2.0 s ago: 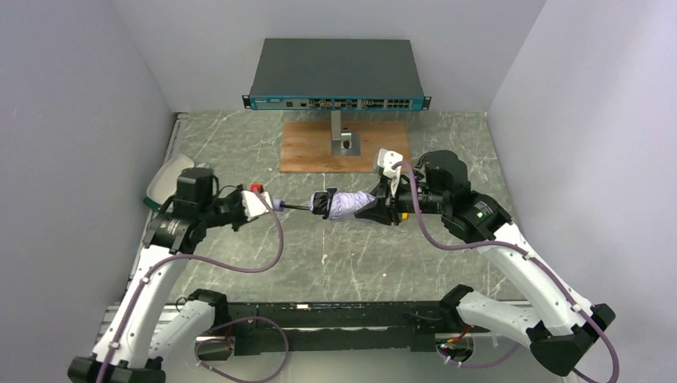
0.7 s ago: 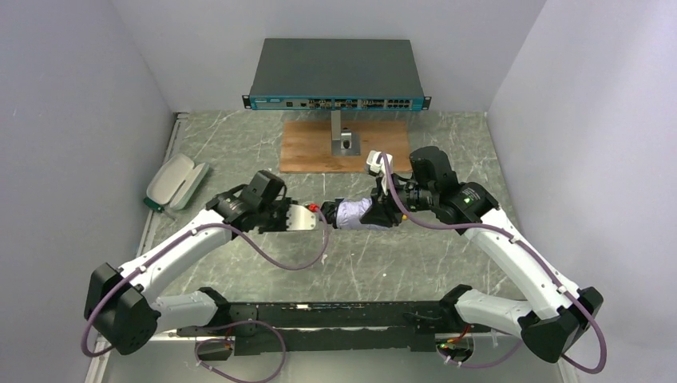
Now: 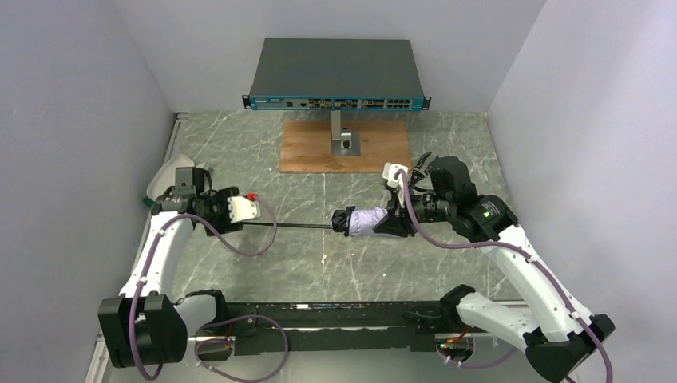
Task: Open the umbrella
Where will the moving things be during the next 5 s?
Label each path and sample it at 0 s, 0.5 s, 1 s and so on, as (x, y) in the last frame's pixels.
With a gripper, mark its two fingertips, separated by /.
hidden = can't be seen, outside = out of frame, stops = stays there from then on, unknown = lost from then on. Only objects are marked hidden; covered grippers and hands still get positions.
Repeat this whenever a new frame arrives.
lavender folding umbrella with black lining: (355, 222) (351, 216) (332, 218) (328, 218) (333, 213) (322, 230) (323, 242) (321, 244) (328, 229) (331, 223) (330, 223)
robot's left gripper: (227, 205)/(230, 226) (286, 180)/(289, 217) (337, 204)/(333, 244) (340, 207)/(337, 238) (333, 218)/(333, 218) (320, 228)/(320, 228) (327, 234)/(327, 234) (330, 234)/(330, 234) (313, 194)/(313, 224) (335, 211)/(334, 231) (333, 226)/(333, 226)
robot's right gripper: (375, 226)/(377, 221) (374, 221)/(375, 216) (356, 221)/(357, 218) (351, 215)/(352, 214) (352, 220)/(355, 214) (371, 222)/(377, 185) (363, 253)/(356, 212) (353, 243)/(349, 230) (356, 234)/(356, 225) (350, 228)/(351, 220) (348, 229)/(350, 222)

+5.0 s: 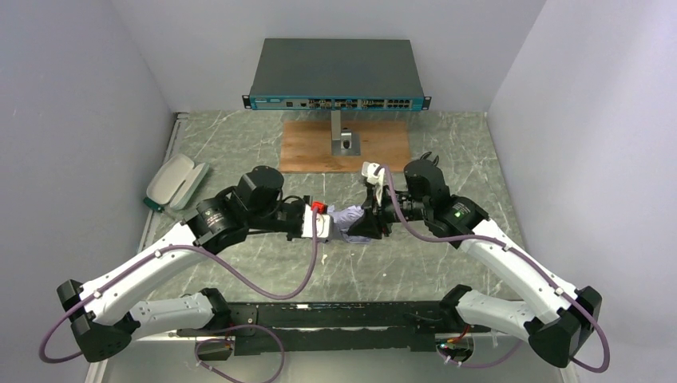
lavender folding umbrella with black lining: (330, 224) (325, 200) (331, 203) (302, 155) (274, 117) (253, 130) (247, 144) (255, 185) (280, 195) (293, 197) (305, 203)
robot's left gripper: (333, 226)/(333, 226) (336, 240)/(329, 262) (289, 201)/(296, 242) (226, 165)/(254, 184) (186, 117)/(205, 111) (199, 117)/(203, 107) (200, 107)/(200, 107) (236, 123)/(236, 123) (293, 160)/(293, 160) (297, 167)/(297, 167) (309, 172)/(309, 172)
robot's right gripper: (348, 229)/(350, 222) (345, 207)/(347, 202) (348, 207)/(350, 201) (336, 153)/(340, 147) (292, 137)/(296, 130) (267, 151)/(272, 143) (267, 153)/(271, 145) (292, 187)/(307, 151) (300, 176)/(307, 157) (330, 216)/(333, 201) (302, 191)/(306, 171)

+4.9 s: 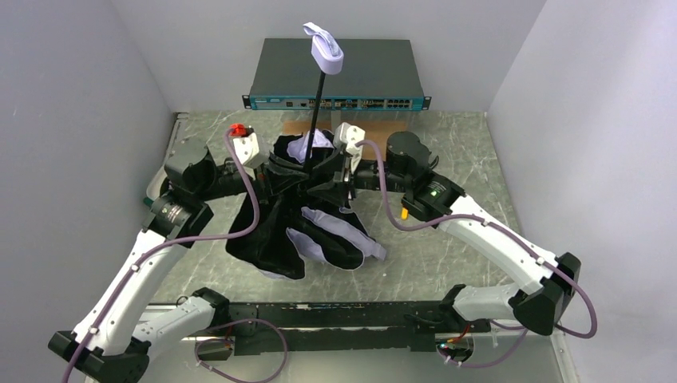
lavender folding umbrella with black lining: (305, 203) (310, 198) (313, 213) (316, 222) (315, 225) stops
robot's left gripper: (308, 173)/(308, 173) (310, 167)/(310, 167) (306, 131)/(316, 158) (320, 147)/(320, 147) (319, 147)/(319, 147) (320, 149)/(320, 149) (322, 148)/(322, 148) (316, 159)/(316, 159) (317, 154)/(317, 154) stops
robot's right gripper: (307, 191)/(312, 171) (295, 178)/(296, 177) (299, 193)/(300, 192) (304, 197)/(305, 194) (305, 202)/(305, 196) (306, 205)/(307, 196) (306, 207)/(306, 197) (307, 204)/(308, 196) (301, 207)/(303, 189) (306, 203)/(308, 190) (305, 197)/(306, 195)

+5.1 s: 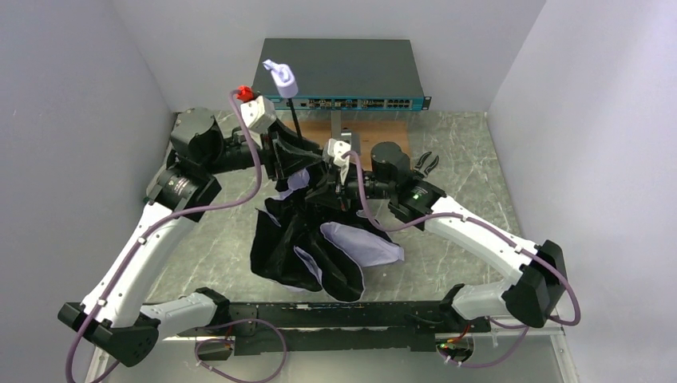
lavender folding umbrella with black lining: (319, 226) (348, 212) (363, 202) (347, 204) (339, 207) (343, 210) (331, 218) (326, 223) (325, 225) (324, 230) (323, 233)
robot's left gripper: (319, 147)/(322, 157) (240, 96)/(267, 115) (239, 106)/(267, 122) (249, 124)/(274, 143) (253, 129)/(278, 151) (271, 135)/(291, 163) (316, 145)/(322, 173) (338, 160)/(339, 172) (341, 172)/(341, 172) stops
robot's right gripper: (307, 196)/(307, 194) (314, 195)/(315, 193) (340, 183)/(341, 181) (353, 159)/(355, 157) (316, 184)/(317, 182) (313, 200)/(314, 198) (322, 188)/(323, 186) (319, 194)/(320, 191) (321, 204)/(322, 198) stops

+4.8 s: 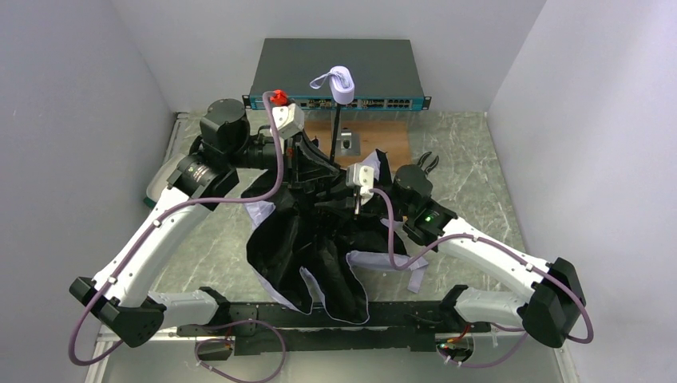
lavender folding umbrella with black lining: (324, 233) (323, 234) (321, 244) (332, 244) (368, 243) (391, 241) (394, 238) (424, 231) (452, 206) (469, 125) (486, 43)
robot's left gripper: (339, 170)/(339, 170) (338, 170)/(338, 170) (337, 171)/(337, 171) (337, 171)/(337, 171) (295, 136)/(310, 180) (321, 156)/(320, 202) (346, 164)/(331, 183) (342, 163)/(342, 163) (354, 152)/(354, 153) (378, 121)/(378, 121) (376, 106)/(376, 106)
robot's right gripper: (316, 205)/(317, 198) (316, 206)/(317, 197) (315, 209)/(315, 198) (322, 214)/(322, 213) (355, 225)/(355, 223) (370, 225)/(371, 223) (371, 226)/(371, 224) (380, 224)/(384, 211) (379, 145)/(405, 111) (389, 88)/(423, 46) (385, 97)/(411, 37)

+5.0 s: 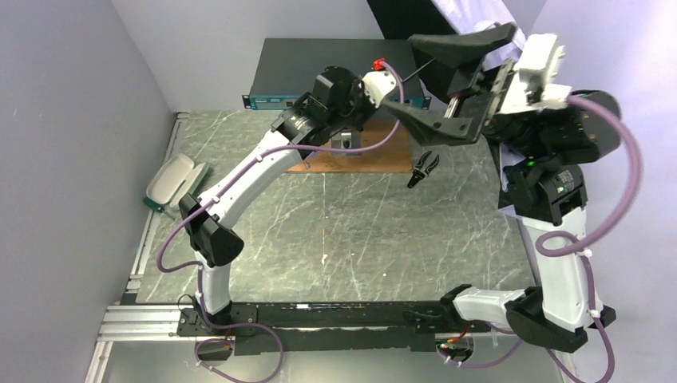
lavender folding umbrella with black lining: (487, 42) (463, 32) (450, 24) (474, 46) (477, 66) (474, 77) (475, 81) (481, 86) (486, 90) (499, 96) (508, 103)
robot's left gripper: (376, 105)/(376, 106) (356, 102)/(356, 102) (343, 77)/(343, 77) (342, 68)/(342, 68) (340, 73)/(340, 73) (338, 85)/(338, 85) (338, 89)/(338, 89) (336, 97)/(336, 97) (332, 103)/(332, 103) (309, 95)/(325, 120) (314, 135)/(322, 156)
robot's right gripper: (384, 99)/(410, 39) (369, 212)/(377, 172) (351, 153)/(371, 115) (356, 58)/(383, 55) (360, 93)/(395, 65) (371, 78)/(377, 58) (392, 56)/(397, 42) (390, 51)/(392, 41) (392, 43)/(392, 41) (410, 44)/(410, 43) (423, 51)/(423, 50)

